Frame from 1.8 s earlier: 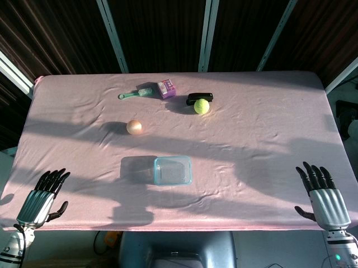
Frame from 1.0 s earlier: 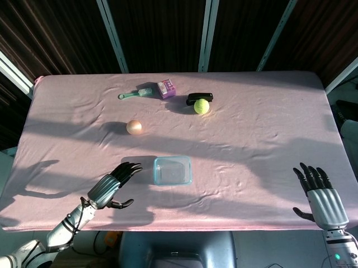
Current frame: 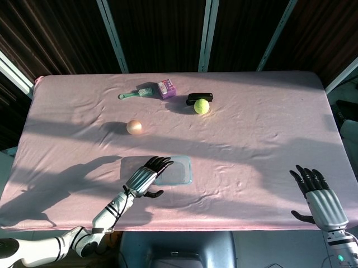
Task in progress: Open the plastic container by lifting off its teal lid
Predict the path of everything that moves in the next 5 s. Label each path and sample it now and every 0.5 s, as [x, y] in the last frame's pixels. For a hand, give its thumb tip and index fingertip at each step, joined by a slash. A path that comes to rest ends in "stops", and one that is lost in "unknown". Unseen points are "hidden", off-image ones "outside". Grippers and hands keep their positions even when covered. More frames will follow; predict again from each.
teal container lid: [172, 170] [172, 170] [173, 169] [178, 173] [180, 174] [182, 175] [186, 180] [185, 181] [184, 181] stops
clear plastic container: [172, 170] [172, 170] [173, 169] [178, 173] [180, 174] [182, 175] [186, 179] [185, 180] [184, 180] stops
left robot hand: [163, 191]/[173, 162] [167, 188]/[176, 159] [169, 185]/[177, 156] [173, 189]/[182, 160] [175, 190]/[184, 161] [176, 192]/[186, 162] [179, 196]/[190, 166] [179, 197]/[189, 168] [177, 196]/[187, 168] stops
right robot hand: [291, 212]/[290, 171] [295, 210]/[295, 169] [294, 210]/[293, 169] [271, 208]/[262, 171] [242, 203]/[232, 178] [216, 199]/[209, 186] [209, 201]/[202, 188] [203, 200]/[198, 189] [201, 198]/[198, 190] stops

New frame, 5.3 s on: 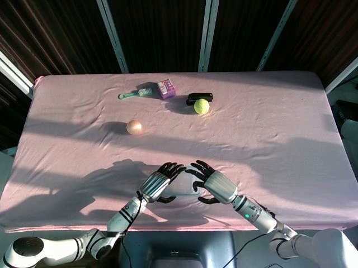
left robot hand: [176, 197]/[186, 168] [175, 197]/[185, 169] [175, 198]/[185, 170] [176, 199]/[185, 172] [175, 200]/[186, 174] [174, 200]/[186, 174] [173, 200]/[185, 175] [173, 202]/[185, 176] [172, 204]/[185, 178] [171, 202]/[183, 176] [171, 200]/[183, 175]
right robot hand: [198, 198]/[196, 191] [197, 198]/[195, 191] [198, 197]/[197, 190] [198, 194]/[198, 187] [198, 193]/[198, 186] [198, 193]/[197, 186] [197, 192]/[196, 186] [195, 189]/[195, 184] [194, 185]/[194, 183] [193, 187]/[194, 185] [197, 183]/[199, 181]

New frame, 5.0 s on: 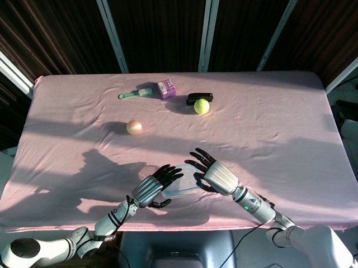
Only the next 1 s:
teal container lid: [180, 179] [196, 167] [212, 162]
clear plastic container: [178, 183] [173, 183] [170, 183]
left robot hand: [171, 200]/[183, 175] [162, 195]/[174, 169] [154, 193]/[164, 168]
right robot hand: [197, 183]/[199, 181] [210, 176]/[212, 174] [225, 172]/[227, 169]

